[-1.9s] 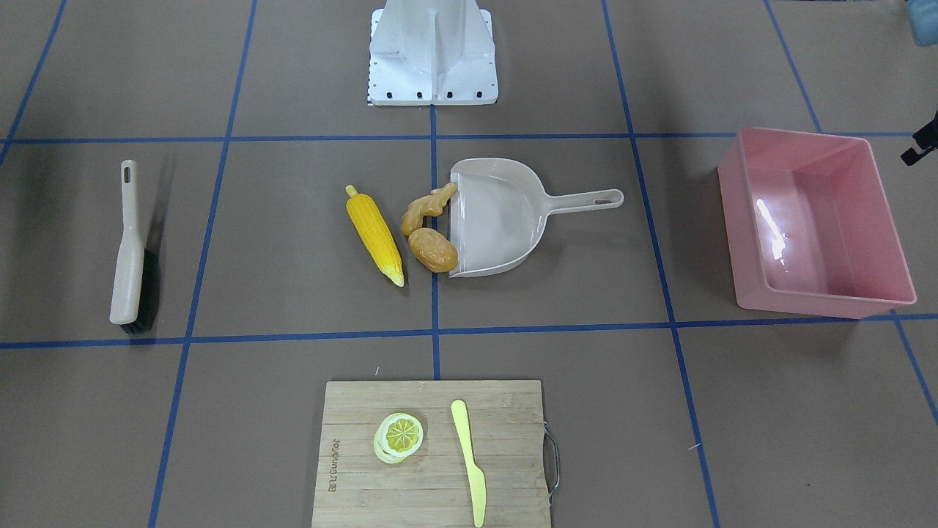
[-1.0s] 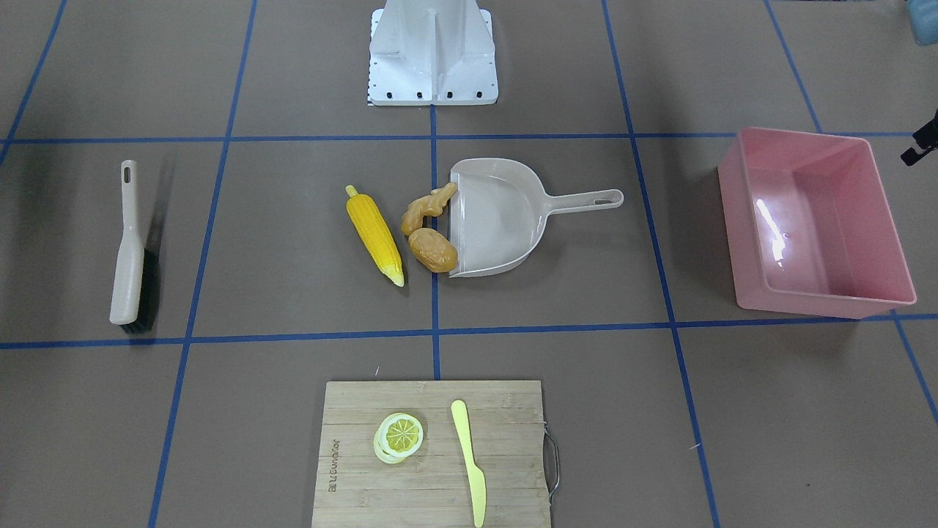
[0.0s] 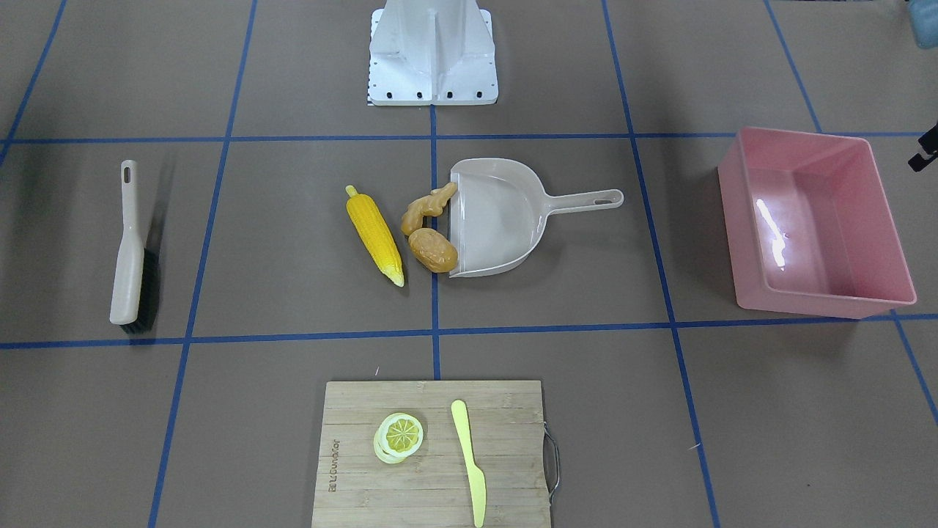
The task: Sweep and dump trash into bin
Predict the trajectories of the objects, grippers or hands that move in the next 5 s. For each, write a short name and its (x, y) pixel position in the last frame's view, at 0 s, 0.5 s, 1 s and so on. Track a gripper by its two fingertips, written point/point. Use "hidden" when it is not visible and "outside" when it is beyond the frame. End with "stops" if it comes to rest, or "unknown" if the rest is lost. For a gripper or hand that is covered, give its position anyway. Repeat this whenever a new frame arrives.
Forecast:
robot's left gripper: outside/(914, 166) outside/(916, 169) outside/(916, 173) outside/(926, 206) outside/(926, 205) outside/(926, 198) outside/(932, 189) outside outside outside outside
robot's right gripper: outside outside outside (70, 204)/(4, 209) (134, 178)/(73, 187) (149, 187)/(91, 198) (165, 204)/(110, 213) (168, 200)/(118, 208) (149, 200)/(133, 202) (135, 196)/(119, 198) (138, 188)/(121, 190)

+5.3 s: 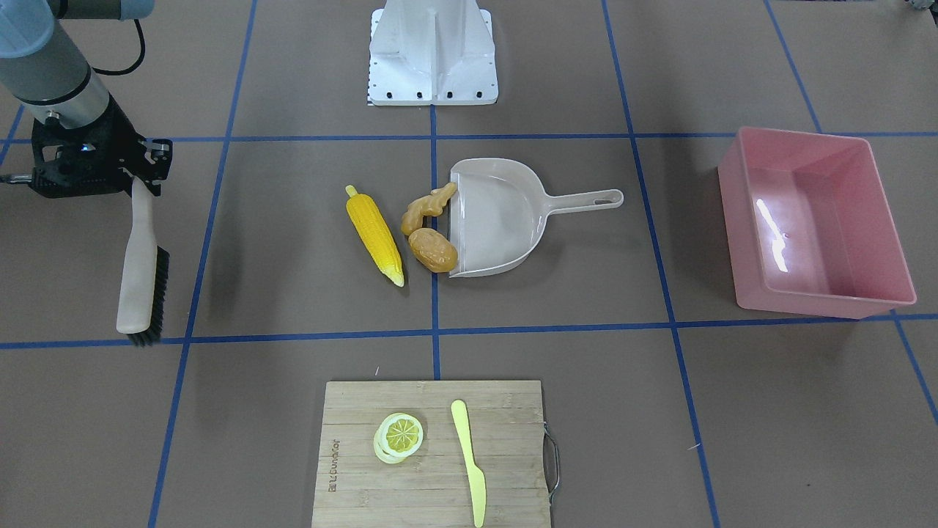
white hand brush with black bristles: (142, 261) (205, 243) (268, 224) (307, 218) (336, 216) (361, 211) (385, 204) (412, 203) (440, 203) (465, 202) (473, 197)
white dustpan: (509, 214) (509, 214) (509, 214) (509, 214) (509, 214) (509, 214) (509, 214) (516, 213) (525, 211) (532, 210) (534, 210)
yellow corn cob: (375, 236) (375, 236) (375, 236) (376, 236) (376, 236) (391, 231) (411, 225) (438, 222) (465, 219) (490, 217) (498, 215)
brown potato: (432, 249) (432, 249) (432, 249) (432, 249) (432, 249) (438, 248) (445, 246) (471, 244) (497, 241) (521, 239) (528, 237)
tan ginger root: (427, 207) (427, 207) (427, 207) (427, 207) (427, 207) (432, 203) (439, 197) (464, 192) (489, 187) (512, 183) (520, 181)
robot's left gripper: outside outside outside/(911, 170) (809, 201)/(756, 174) (667, 197)/(631, 157) (631, 209)/(603, 168) (621, 222)/(602, 183) (606, 222)/(593, 187) (606, 227)/(595, 188) (606, 220)/(592, 176) (612, 211)/(598, 166)
robot's right gripper: (157, 192)/(138, 193) (203, 184)/(184, 187) (274, 157)/(257, 158) (302, 155)/(287, 155) (328, 162)/(314, 162) (350, 153)/(336, 154) (373, 155)/(359, 157) (405, 158)/(392, 160) (445, 158)/(431, 160) (454, 153)/(441, 155) (460, 147)/(447, 150)

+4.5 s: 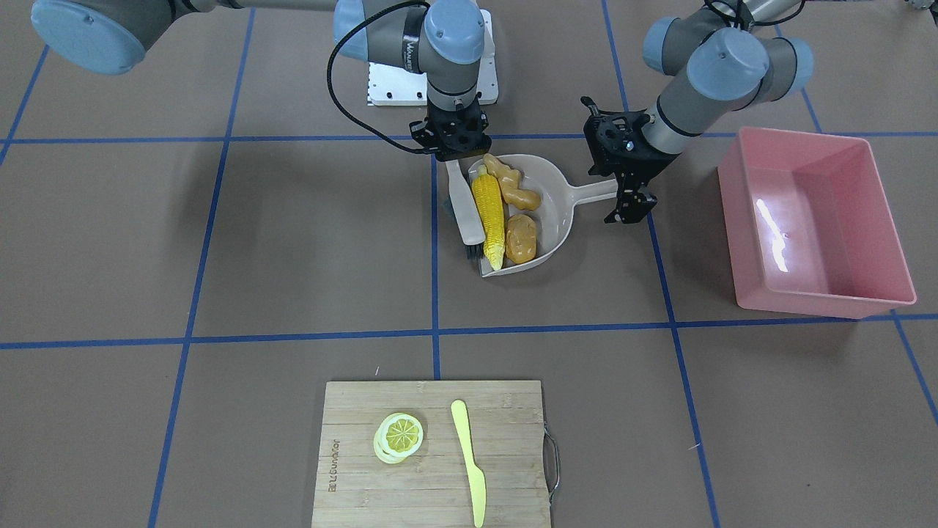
white hand brush with black bristles: (465, 202) (472, 197) (479, 192) (473, 184) (467, 176) (416, 188) (299, 230) (181, 272) (109, 277) (118, 241) (142, 214)
white dustpan: (532, 210) (533, 210) (535, 210) (536, 215) (537, 220) (539, 224) (541, 228) (543, 231) (656, 236) (783, 207) (847, 178)
yellow corn cob: (490, 217) (498, 216) (506, 214) (505, 220) (505, 227) (506, 232) (510, 235) (514, 238) (635, 247) (770, 221) (827, 207)
brown potato: (520, 239) (528, 237) (535, 235) (536, 237) (537, 240) (540, 243) (547, 244) (553, 246) (678, 247) (813, 213) (876, 186)
tan ginger root: (511, 183) (520, 181) (528, 179) (531, 187) (534, 195) (538, 201) (540, 204) (543, 208) (647, 210) (764, 181) (820, 158)
robot's left gripper: (607, 222)/(593, 178) (610, 211)/(597, 166) (621, 213)/(608, 170) (620, 213)/(609, 182) (616, 207)/(611, 191) (613, 207)/(608, 191) (606, 205)/(602, 189) (618, 206)/(611, 190) (724, 200)/(711, 183) (864, 149)/(845, 135) (915, 96)/(895, 85)
robot's right gripper: (454, 153)/(441, 155) (459, 148)/(446, 150) (475, 138)/(461, 141) (483, 132)/(470, 135) (482, 122)/(469, 125) (465, 107)/(451, 111) (397, 122)/(382, 126) (235, 196)/(220, 199) (127, 222)/(113, 223) (152, 170)/(139, 170) (168, 150)/(154, 149)

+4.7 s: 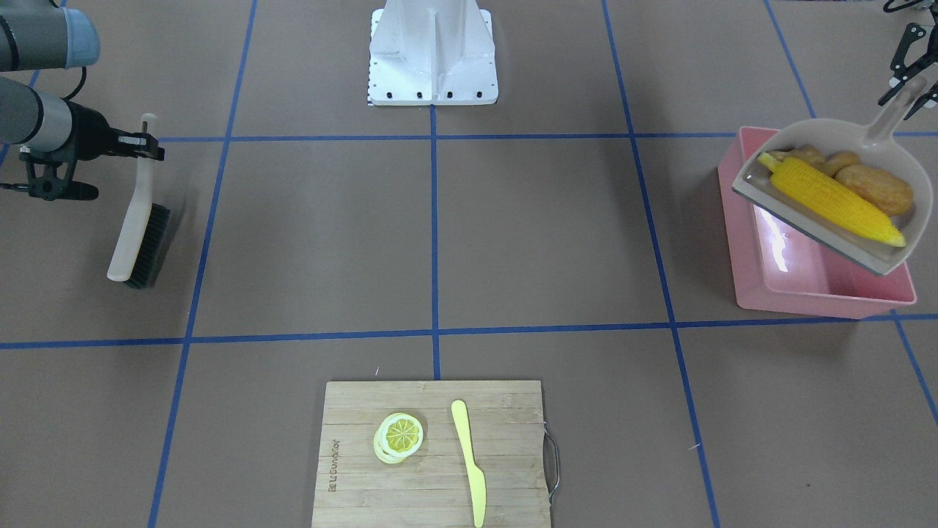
white hand brush with black bristles: (139, 216) (145, 213) (150, 210) (156, 208) stops
white dustpan: (841, 185) (853, 172) (864, 158) (873, 145) (873, 132) (856, 134) (815, 156) (734, 174) (635, 191) (535, 208) (513, 215)
yellow corn cob: (832, 199) (822, 214) (811, 228) (802, 243) (803, 266) (803, 280) stops
brown potato: (875, 188) (877, 184) (879, 180) (874, 182) (820, 226) (787, 252) stops
tan ginger root: (818, 160) (822, 156) (826, 152) (827, 152) (806, 186) (793, 207) hidden hidden hidden (793, 205) (793, 205)
robot's left gripper: (899, 118)/(880, 106) (936, 81)/(916, 71) outside outside outside outside (932, 102)/(916, 85) (831, 146)/(818, 129) (694, 186)/(689, 169) (608, 206)/(606, 189) (589, 215)/(587, 198)
robot's right gripper: (163, 155)/(150, 154) (168, 148)/(154, 147) (170, 148)/(155, 147) (180, 151)/(166, 150) (187, 151)/(159, 149) (185, 158)/(136, 154) (116, 211)/(60, 206) outside outside outside outside

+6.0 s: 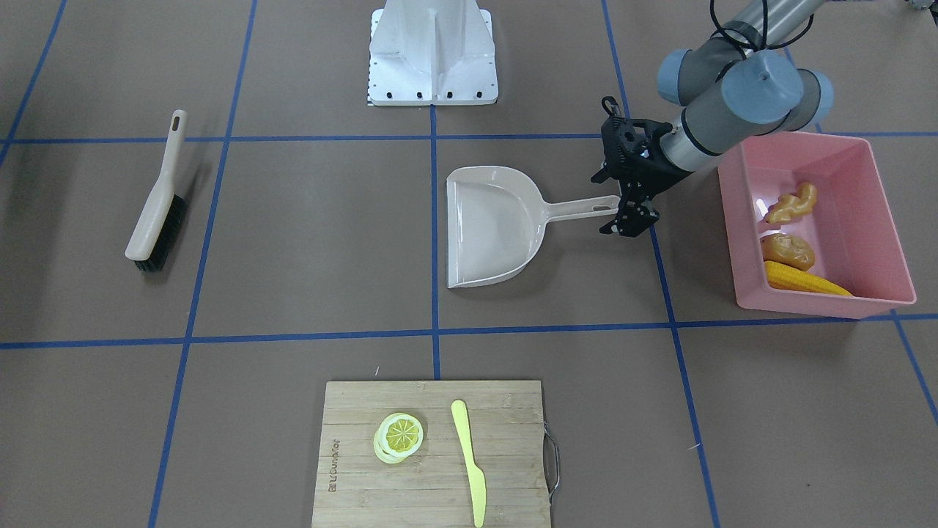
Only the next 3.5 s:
robot's left gripper: (599, 230)/(593, 184) (705, 249)/(684, 201) (884, 227)/(834, 192) outside/(937, 182) outside outside outside outside

